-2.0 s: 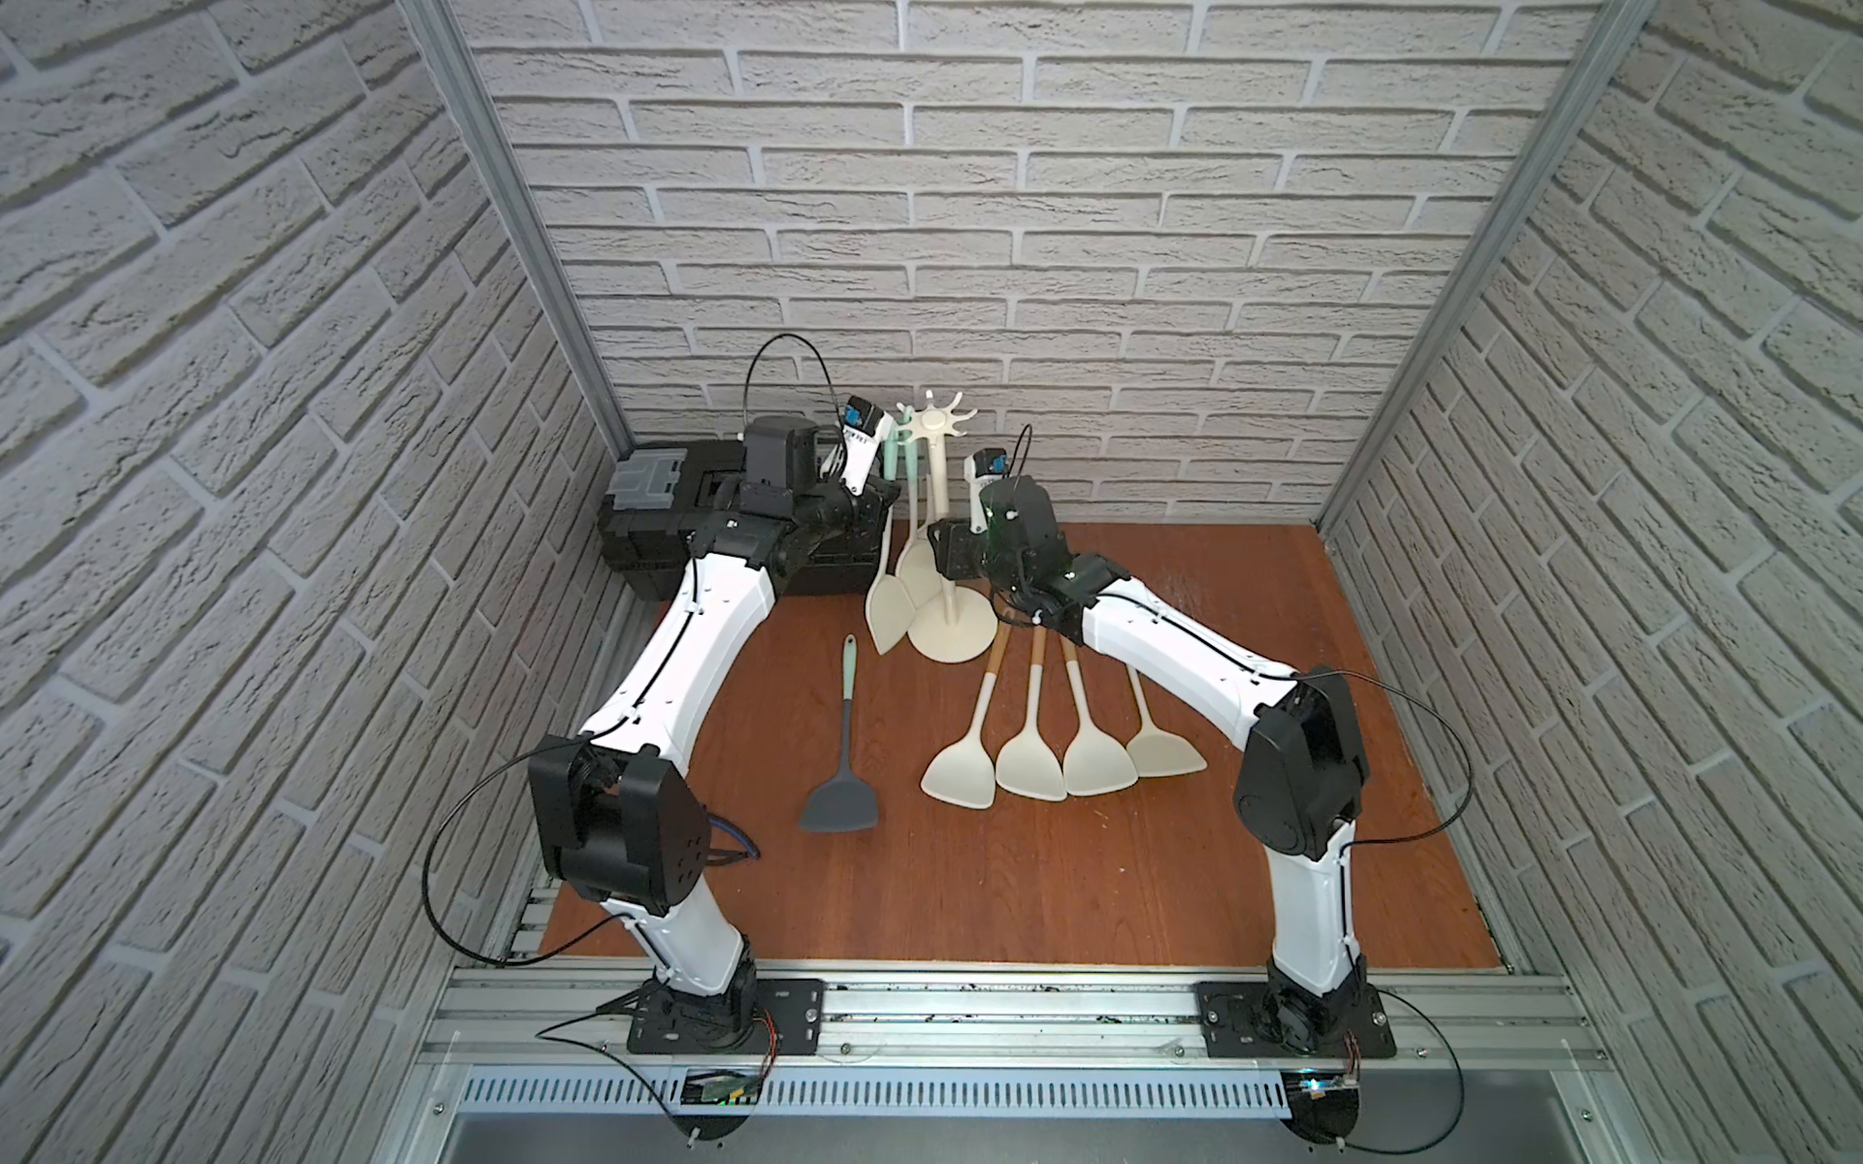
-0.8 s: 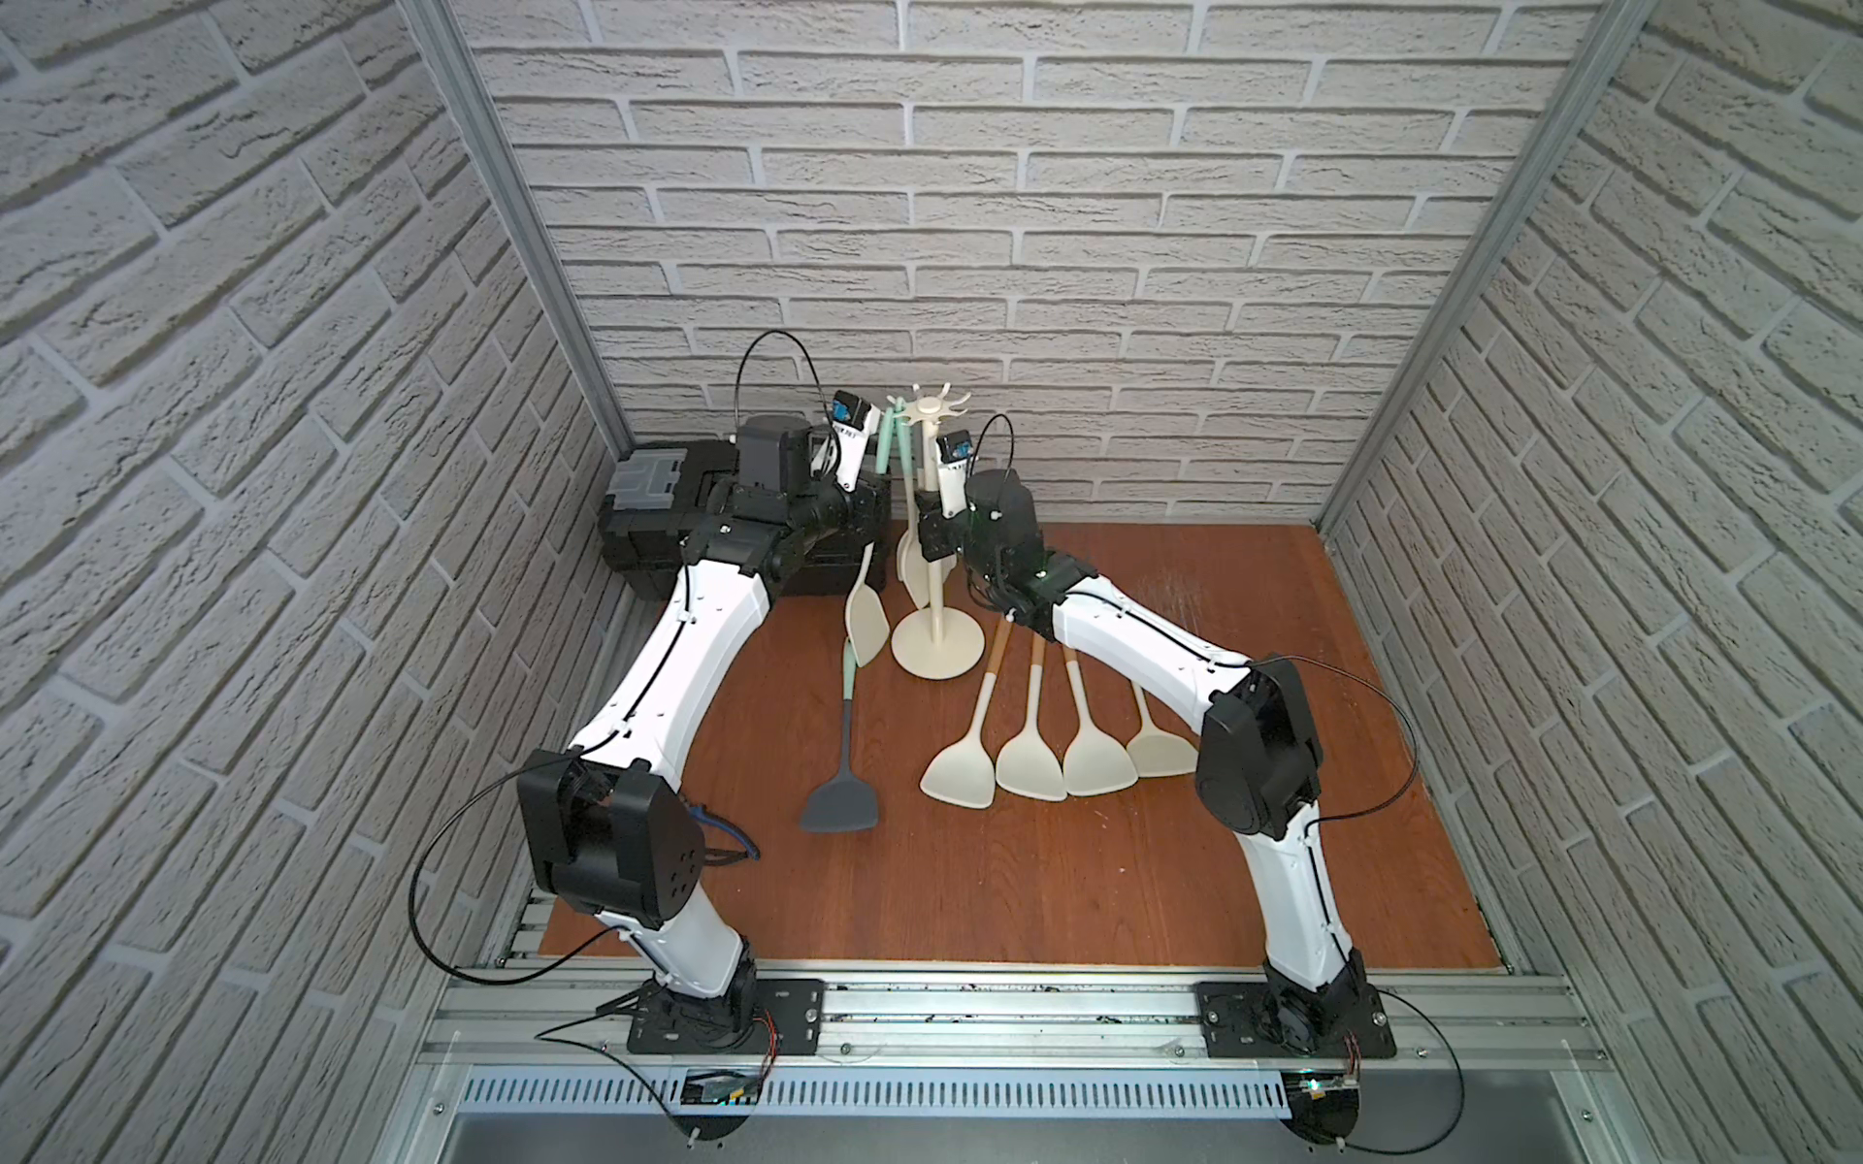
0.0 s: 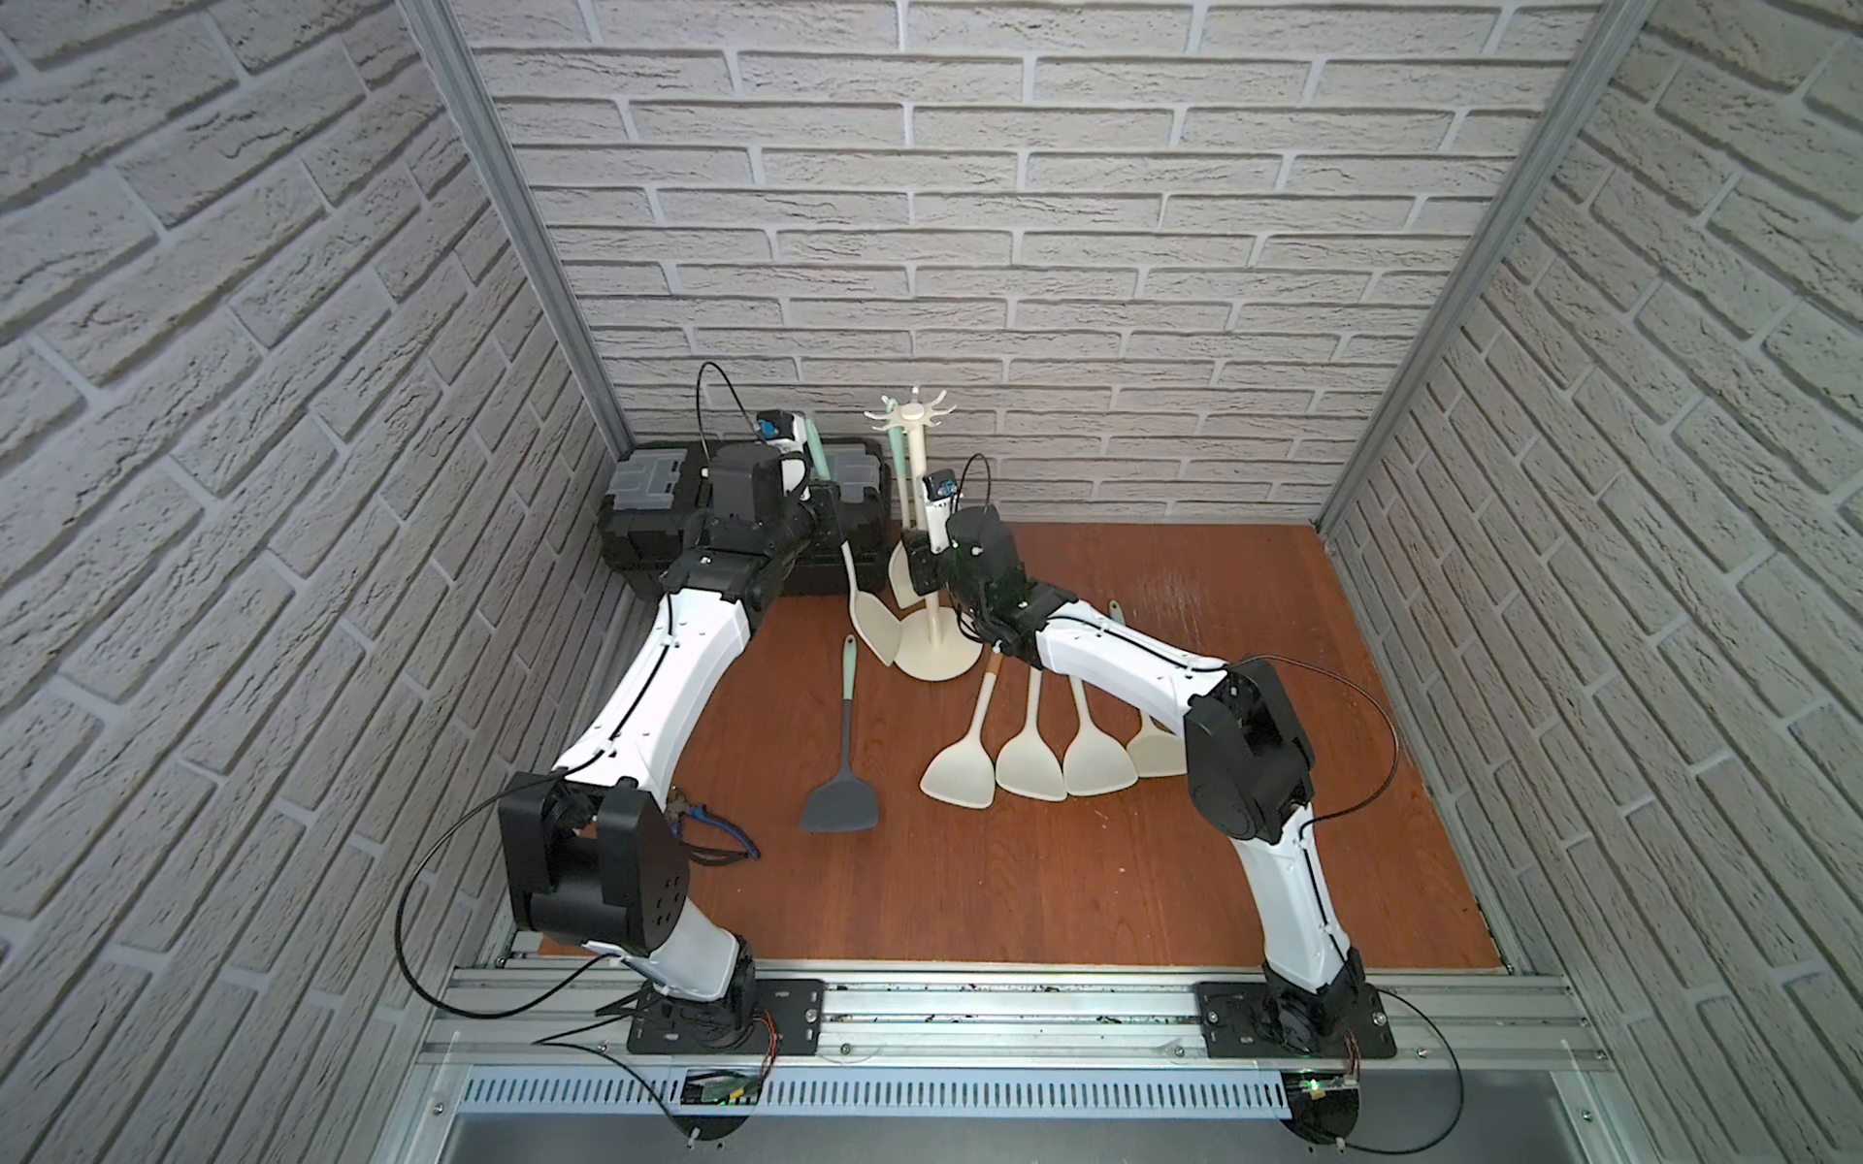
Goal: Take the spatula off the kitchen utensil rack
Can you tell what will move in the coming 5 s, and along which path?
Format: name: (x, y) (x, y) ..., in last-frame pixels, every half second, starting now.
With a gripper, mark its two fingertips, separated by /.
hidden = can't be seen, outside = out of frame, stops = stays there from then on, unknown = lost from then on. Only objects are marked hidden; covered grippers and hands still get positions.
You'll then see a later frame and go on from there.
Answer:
cream spatula with mint handle: (850, 565) (842, 601) (862, 661) (896, 678) (902, 690) (900, 687) (900, 682) (939, 690) (920, 688) (876, 666) (812, 689)
robot's left gripper: (828, 491)/(834, 491) (791, 504)/(798, 503) (840, 568)/(846, 570) (897, 580)/(900, 584) (895, 598)/(898, 602) (902, 598)/(905, 602) (894, 589)/(898, 593) (889, 633)/(923, 636) (901, 634)/(926, 630) (865, 610)/(871, 609) (819, 634)/(825, 634)
robot's right gripper: (903, 532)/(932, 523) (918, 590)/(951, 578) (946, 635)/(977, 620) (926, 737)/(942, 724) (978, 706)/(999, 694) (936, 746)/(952, 736) (918, 754)/(919, 753) (949, 760)/(950, 760) (936, 767)/(937, 767) (917, 767)/(942, 764) (920, 770)/(945, 766)

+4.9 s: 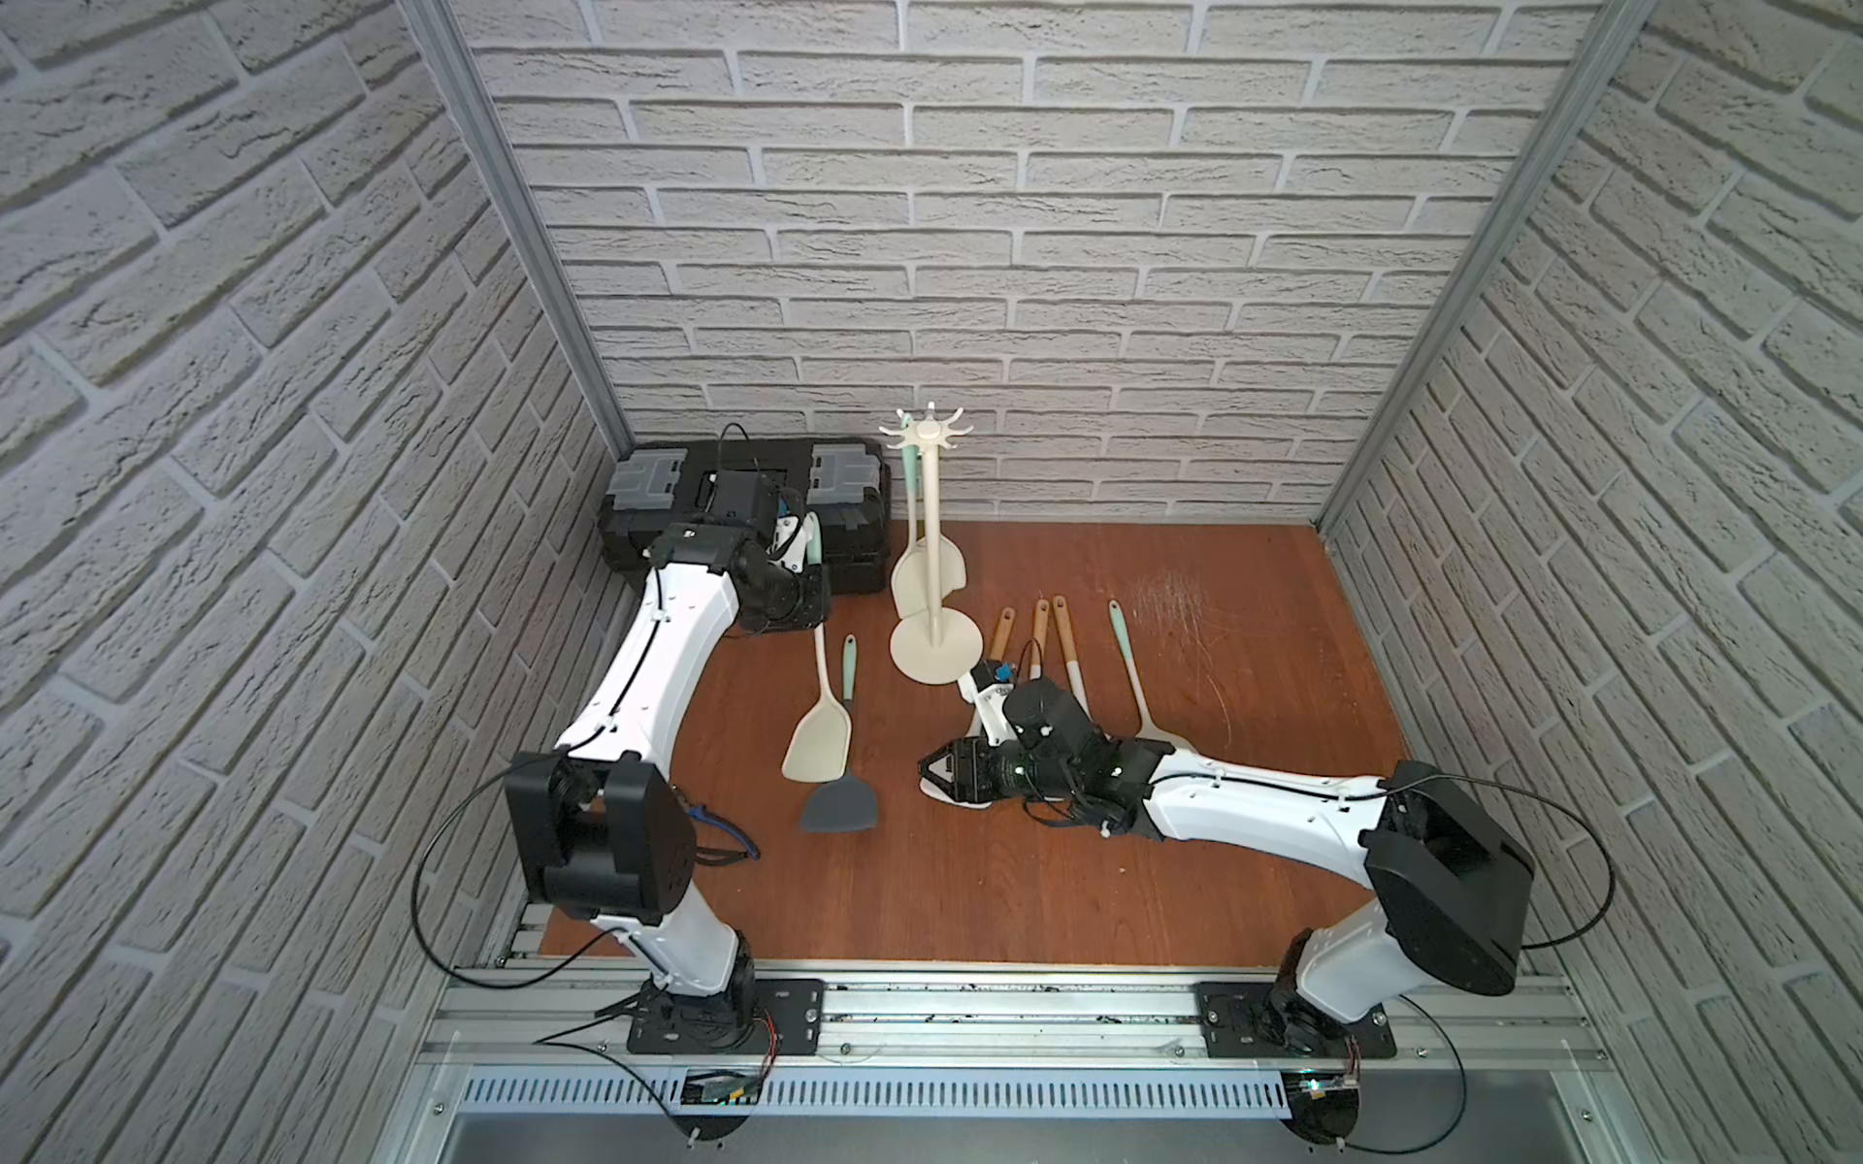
cream spatula with mint handle: (818, 678) (789, 730) (777, 745) (786, 751) stops
robot's left gripper: (821, 616)/(827, 615) (805, 674)/(811, 674) (791, 697)/(797, 697) (796, 703)/(802, 703) (791, 702)/(809, 702) (796, 608)/(821, 608) (847, 496)/(874, 502) (888, 481)/(906, 489) (912, 478)/(927, 488) stops
robot's right gripper: (919, 770)/(945, 766) (921, 778)/(947, 774) (924, 785)/(950, 781) (923, 788)/(950, 784) (923, 787)/(950, 783) (936, 701)/(966, 694) (922, 554)/(957, 549) (928, 551)/(962, 548) (915, 544)/(950, 541) (911, 538)/(939, 534) (924, 535)/(936, 533)

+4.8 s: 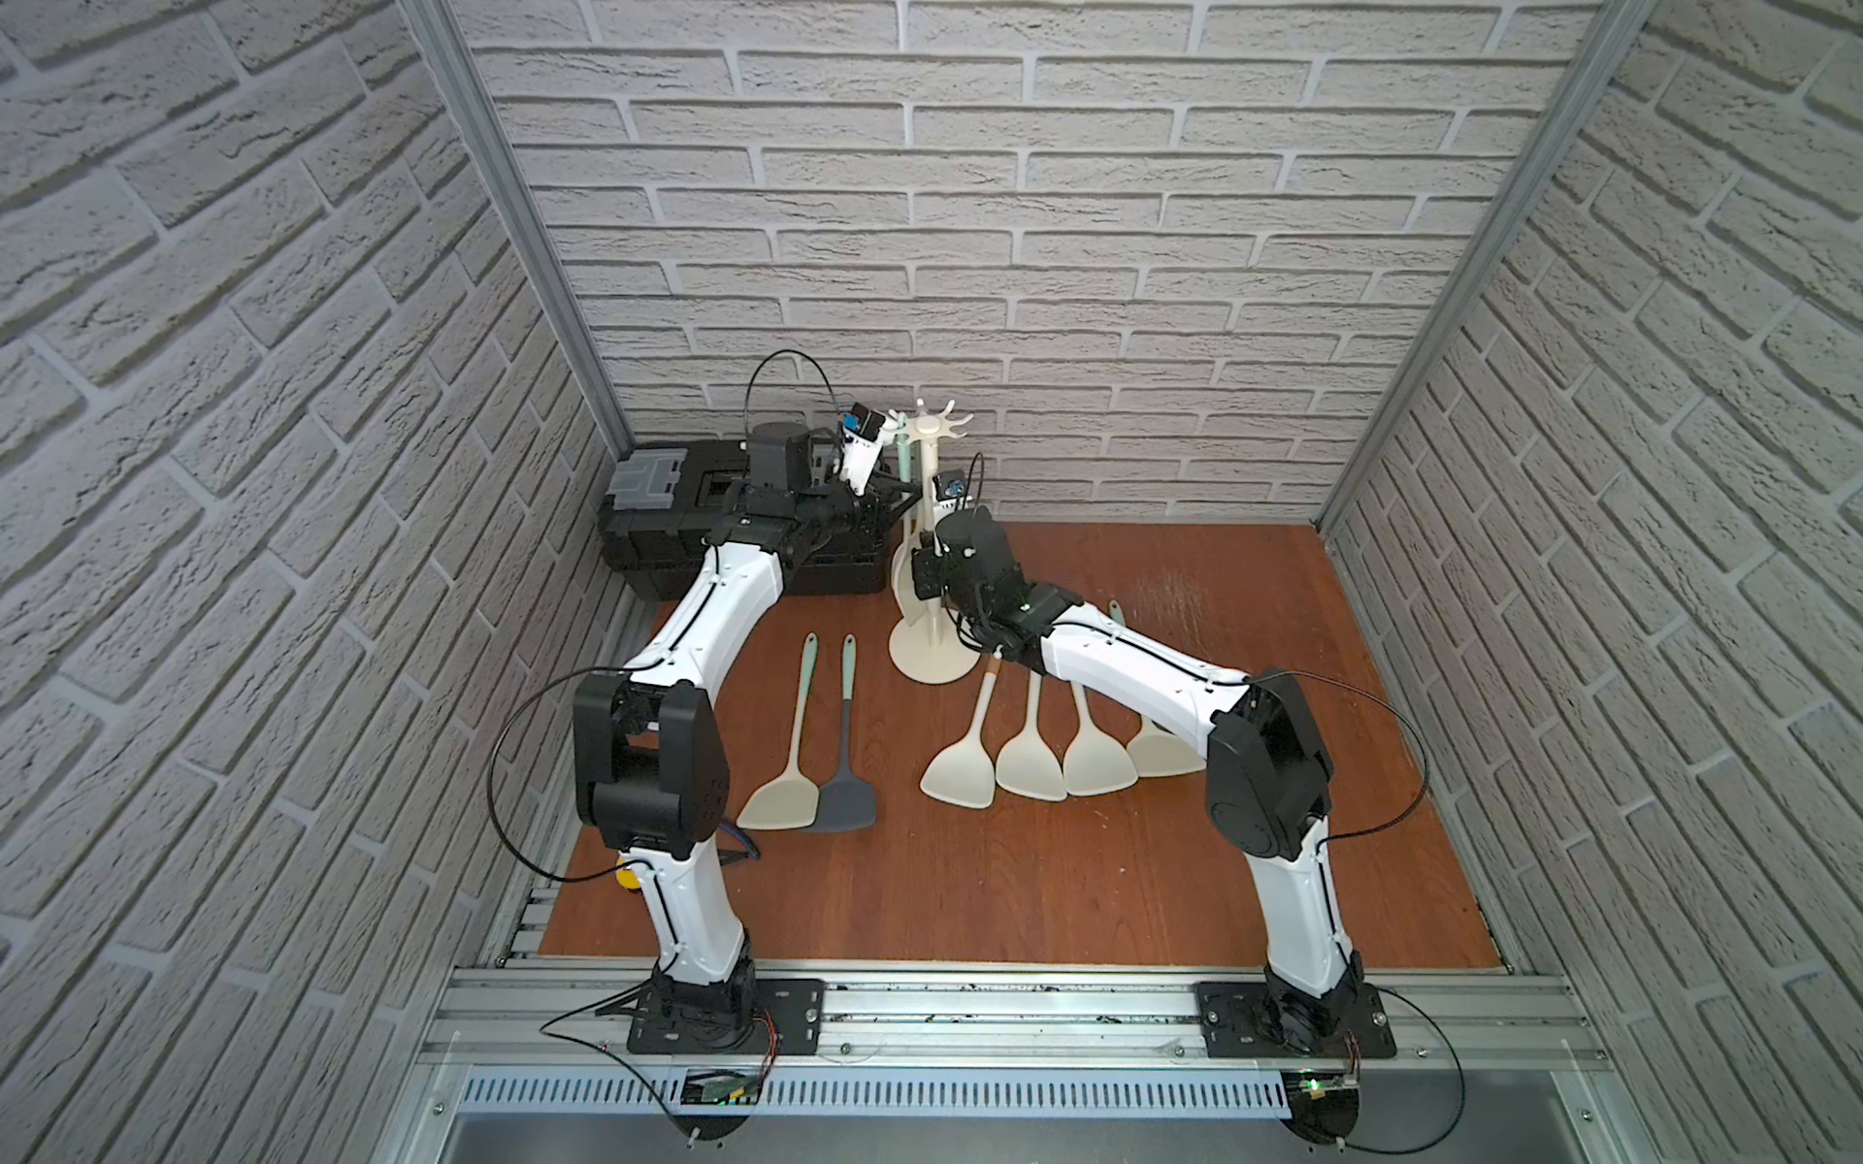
cream spatula with mint handle: (908, 538) (901, 541) (893, 543) (880, 544) (866, 555) (856, 613) (897, 672) (919, 677) (946, 677) (993, 669) (972, 672)
robot's left gripper: (917, 489)/(924, 494) (913, 491)/(918, 494) (897, 497)/(903, 500) (878, 486)/(884, 488) (858, 489)/(865, 492) (850, 550)/(857, 554) (897, 603)/(900, 608) (911, 611)/(914, 617) (876, 593)/(905, 604) (941, 629)/(973, 632) (976, 617)/(991, 617)
robot's right gripper: (923, 536)/(936, 533) (925, 534)/(937, 532) (926, 537)/(939, 536) (925, 538)/(939, 536) (916, 582)/(952, 575) (937, 604)/(973, 595) (941, 720)/(962, 703) (922, 749)/(923, 749) (976, 741)/(978, 741) (996, 732)/(998, 733) (977, 743)/(979, 743)

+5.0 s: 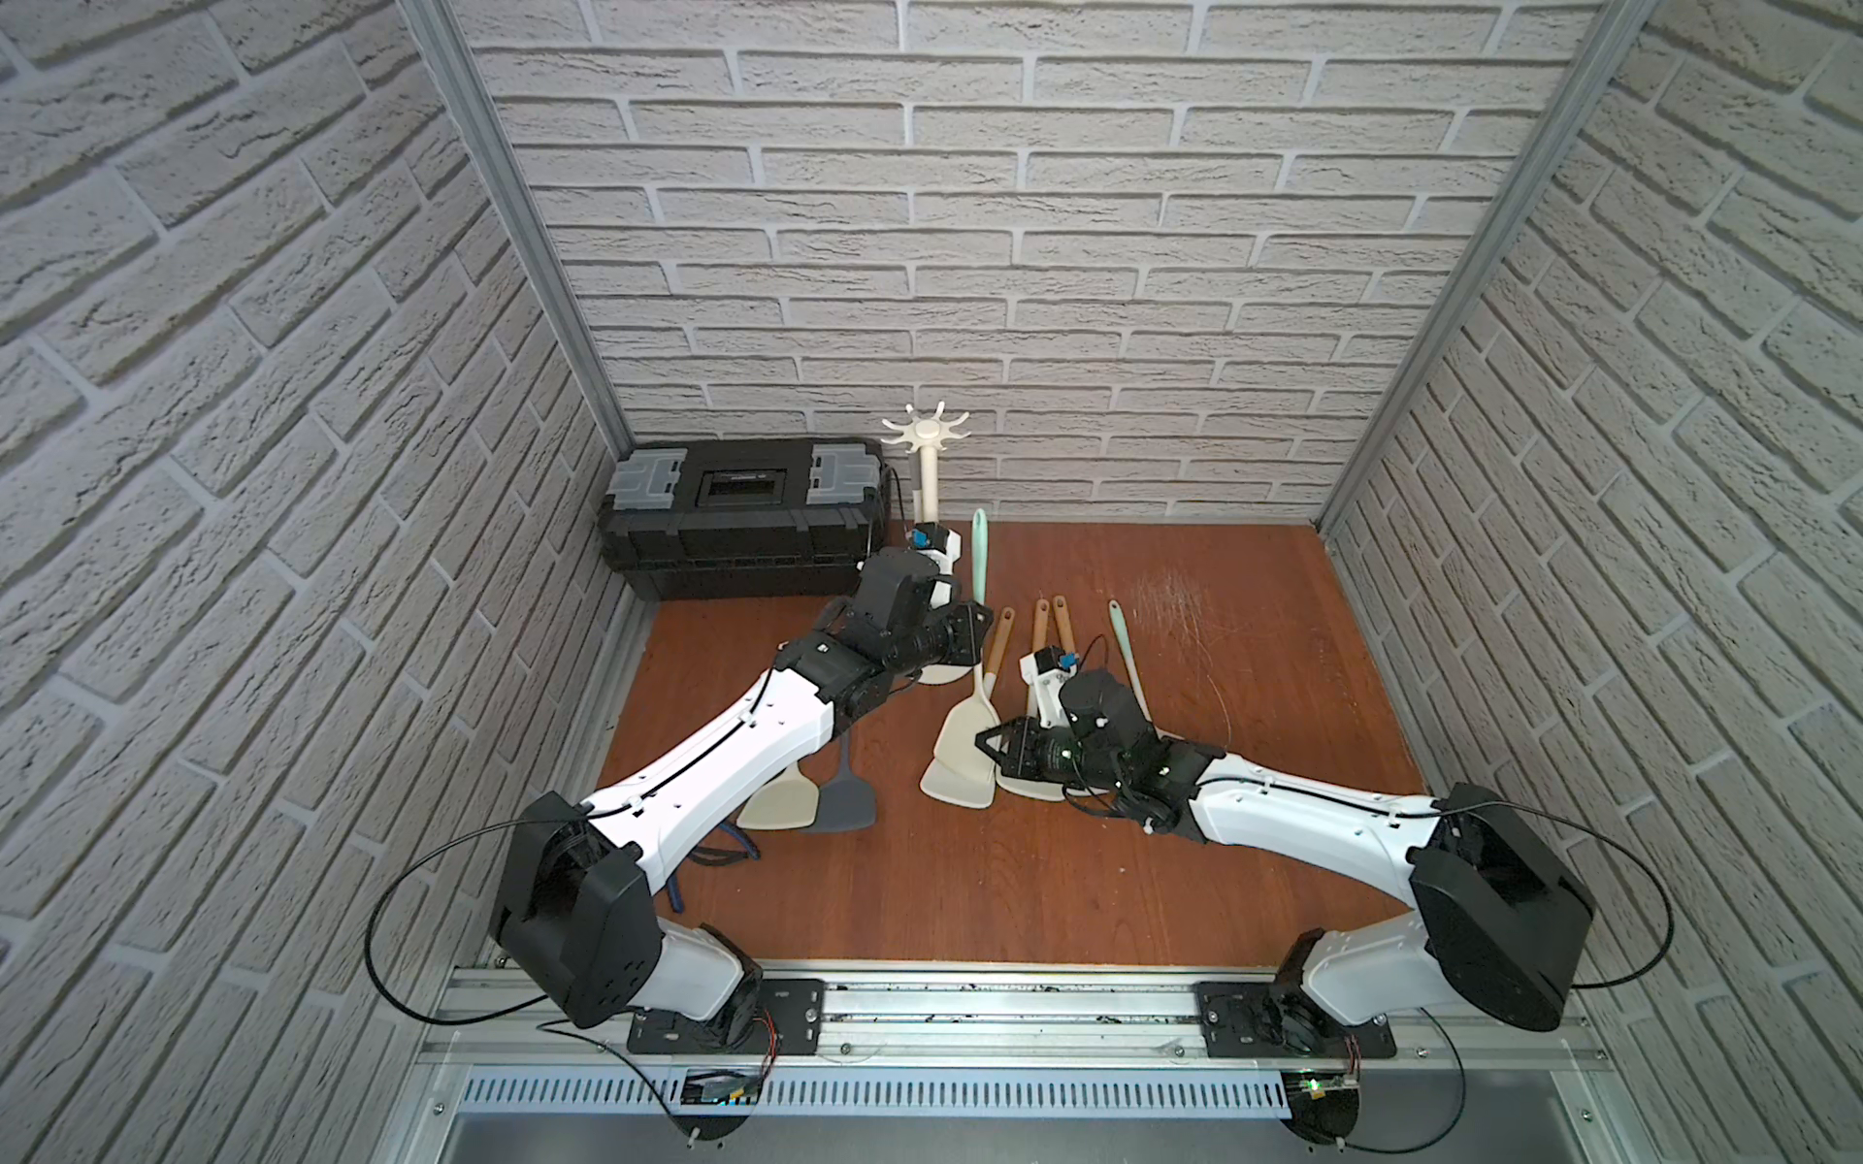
cream spatula with mint handle: (972, 672) (875, 703) (778, 735) (731, 733) (731, 728) (734, 734) stops
robot's left gripper: (976, 617)/(991, 617) (947, 617)/(954, 617) (776, 653)/(783, 654) (746, 664)/(752, 664) (752, 689)/(758, 689) (748, 700)/(755, 699) (739, 696)/(759, 695) (791, 583)/(822, 590) (883, 522)/(908, 531) (907, 506)/(927, 517) (914, 502)/(931, 513)
robot's right gripper: (977, 743)/(979, 743) (943, 729)/(964, 732) (939, 736)/(963, 737) (948, 736)/(973, 736) (952, 753)/(977, 753) (952, 756)/(977, 757) (955, 756)/(981, 757) (947, 658)/(977, 653) (952, 599)/(984, 598) (914, 560)/(945, 555) (914, 560)/(943, 552)

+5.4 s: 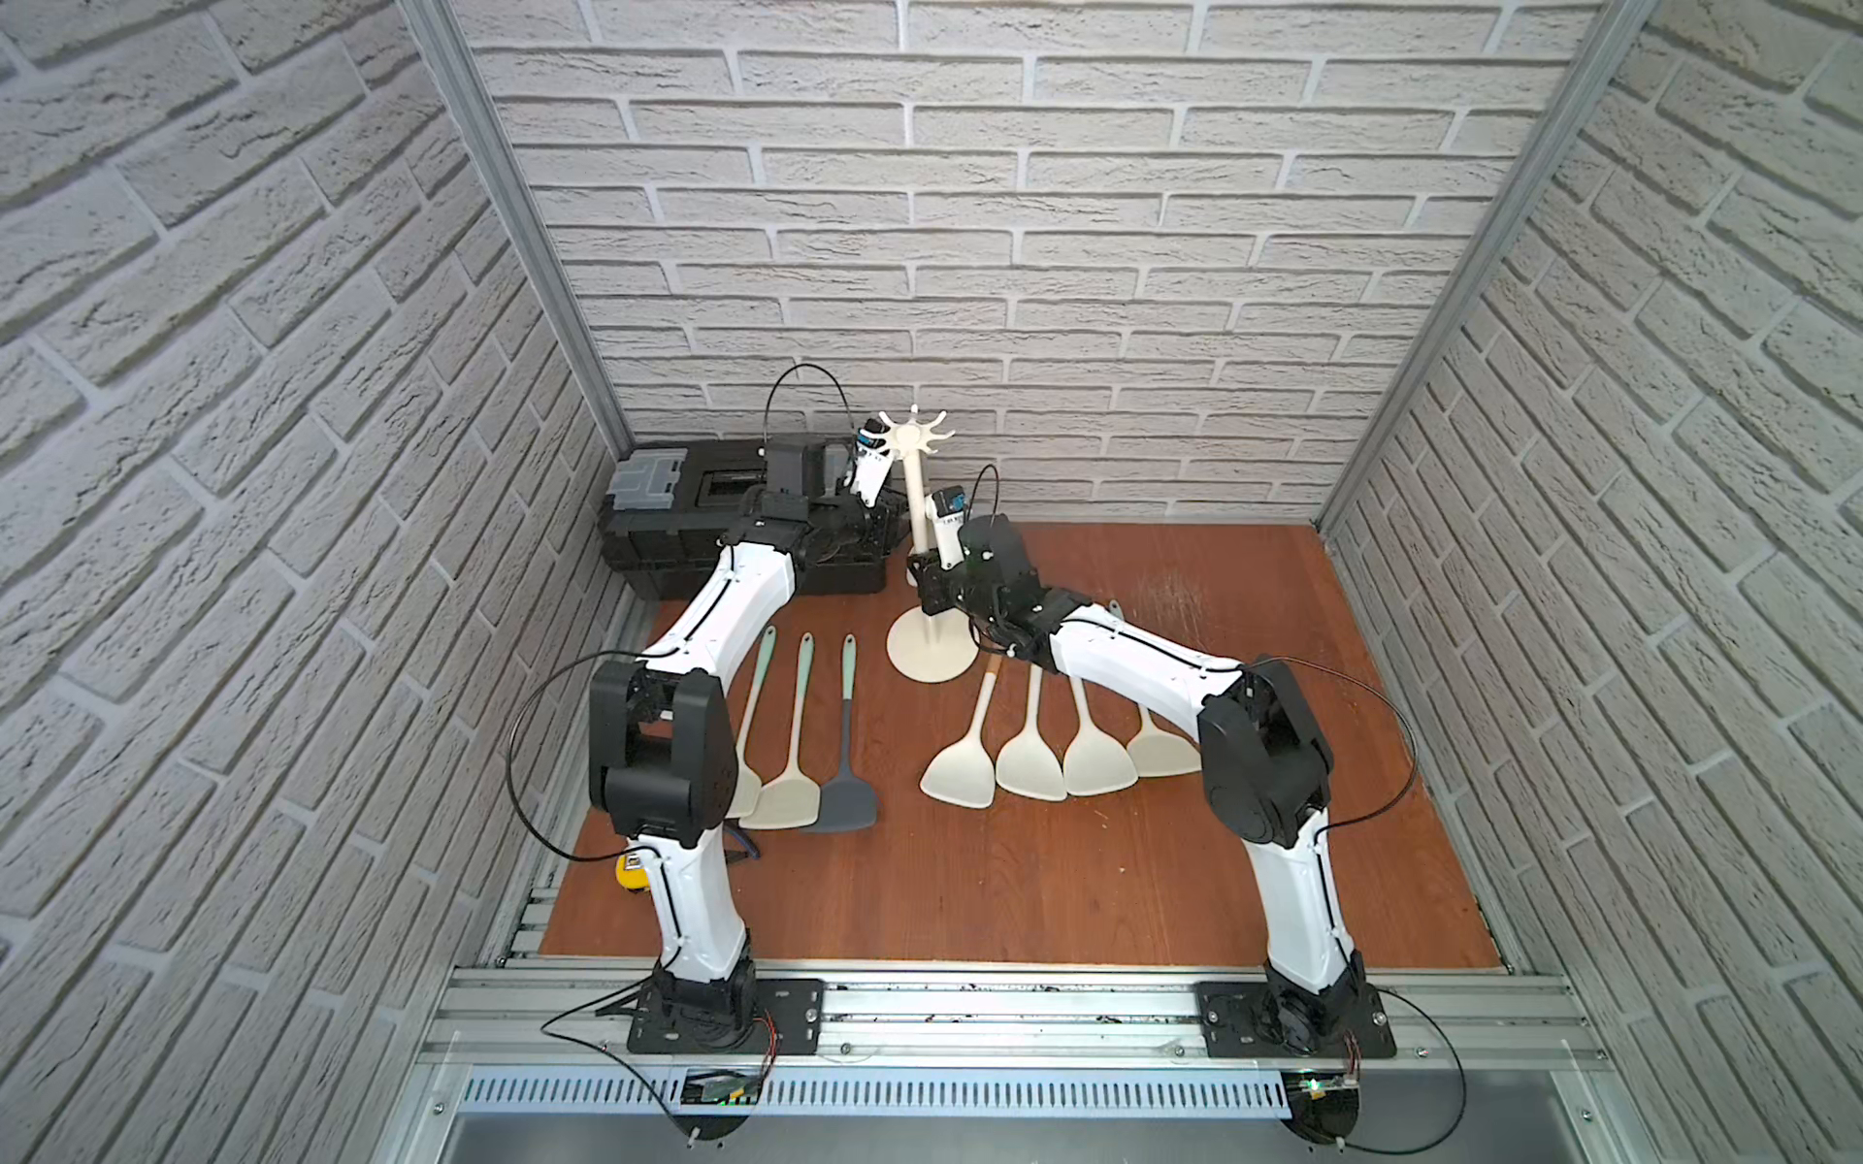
cream spatula with grey handle: (917, 530) (917, 524) (920, 527) (921, 530) (922, 529) (920, 526) (913, 522) (881, 513) (848, 504) (848, 556) (900, 623)
robot's left gripper: (919, 503)/(932, 511) (921, 505)/(927, 508) (916, 510)/(917, 510) (897, 511)/(916, 526) (917, 513)/(931, 531) (941, 509)/(952, 526) (939, 518)/(941, 520) (914, 492)/(916, 494) (871, 471)/(874, 474) (850, 562)/(853, 564) (914, 613)/(916, 615)
robot's right gripper: (910, 559)/(926, 555) (914, 557)/(925, 552) (914, 563)/(924, 557) (918, 562)/(927, 556) (915, 565)/(924, 558) (913, 567)/(921, 560) (915, 566)/(923, 559) (914, 567)/(923, 559) (915, 616)/(947, 595) (972, 646)/(1008, 628) (952, 716)/(982, 700)

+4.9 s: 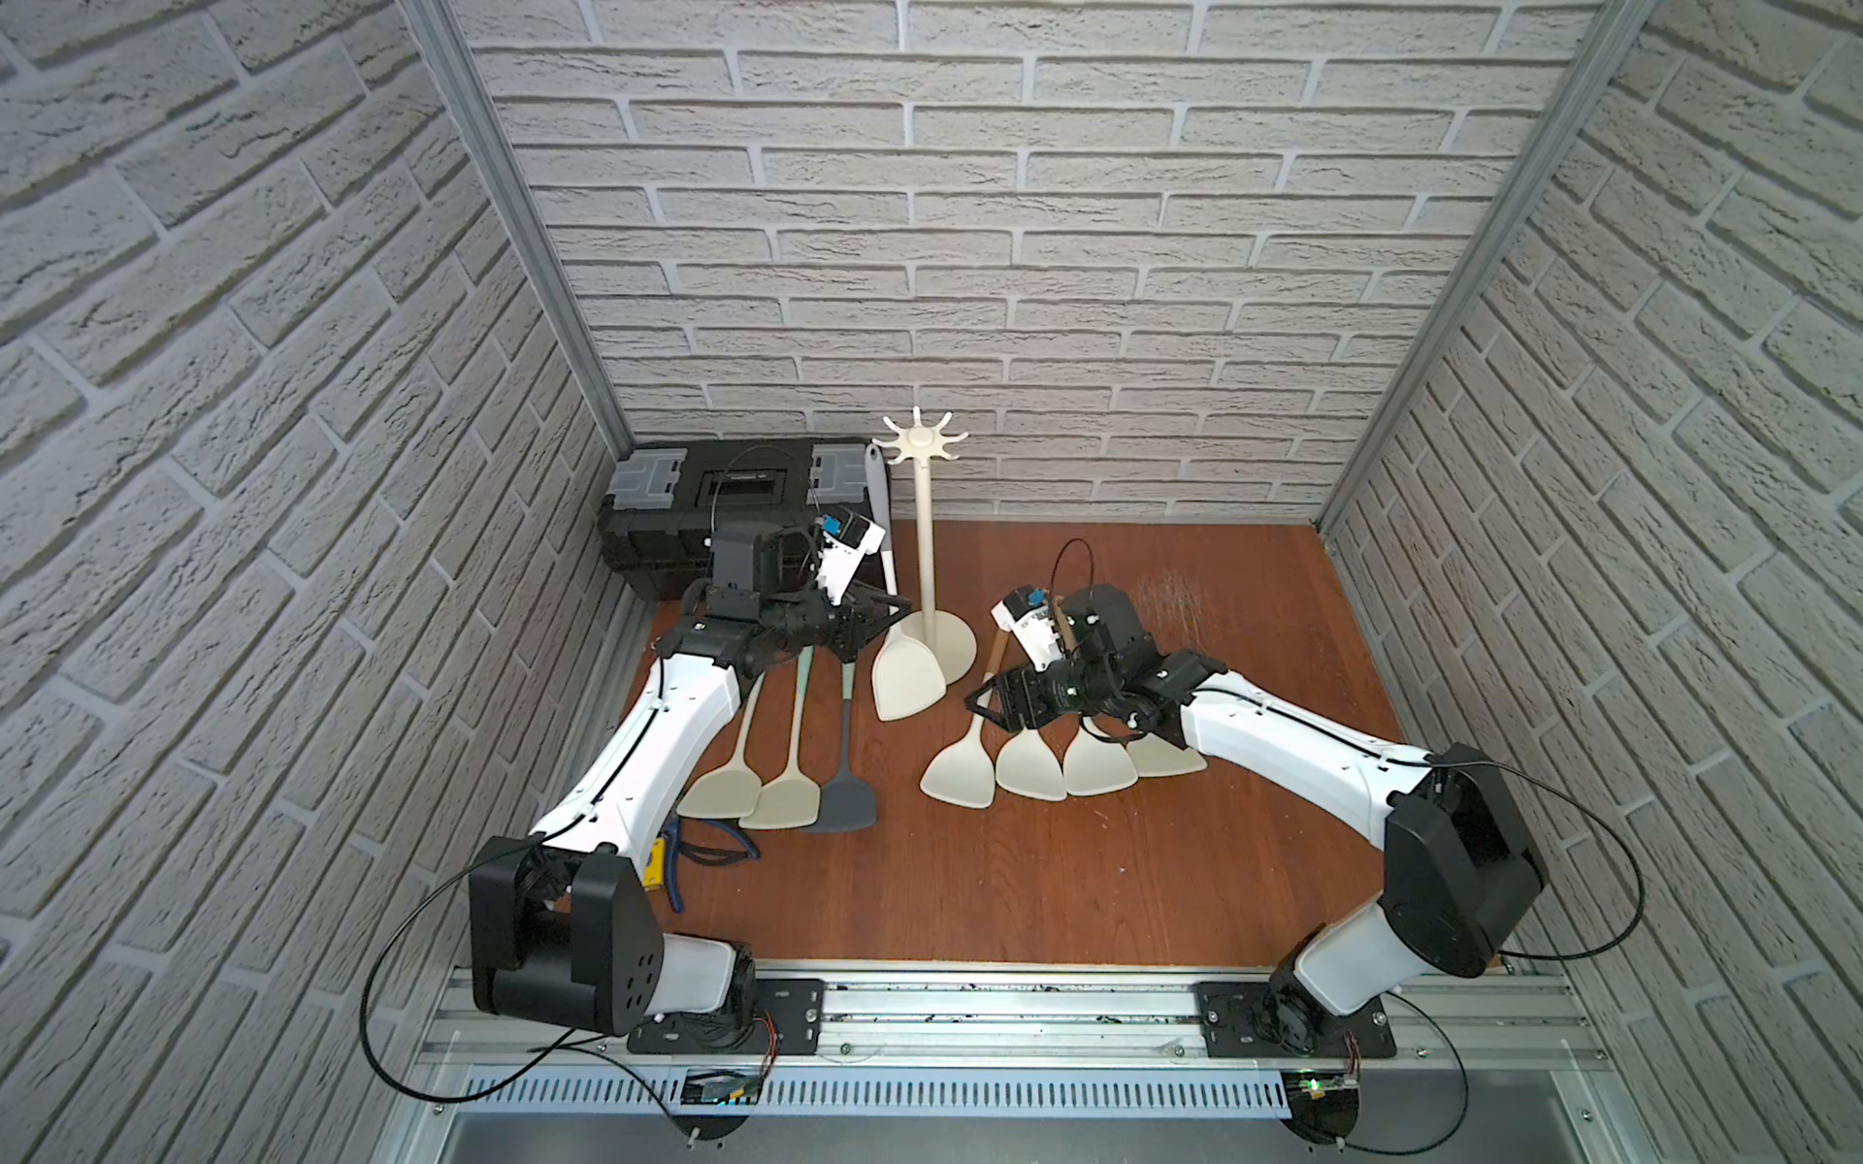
cream spatula with grey handle: (897, 617) (911, 646) (914, 646) (905, 669) (891, 681) (786, 683) (721, 691) (696, 704) (683, 716) (684, 727) (690, 733)
robot's left gripper: (906, 606)/(908, 608) (926, 639)/(928, 642) (890, 630)/(913, 639) (879, 646)/(906, 645) (894, 649)/(901, 648) (808, 634)/(814, 634) (737, 652)/(743, 652) (717, 682)/(723, 682) (688, 692)/(694, 692) (691, 705)/(703, 706) (676, 657)/(704, 658)
robot's right gripper: (966, 704)/(998, 688) (924, 720)/(939, 711) (929, 722)/(930, 722) (918, 749)/(920, 749) (906, 760)/(908, 760) (874, 764)/(905, 754) (913, 783)/(945, 770) (971, 731)/(1005, 723) (975, 735)/(1008, 727) (976, 735)/(1010, 727) (1003, 718)/(1047, 707)

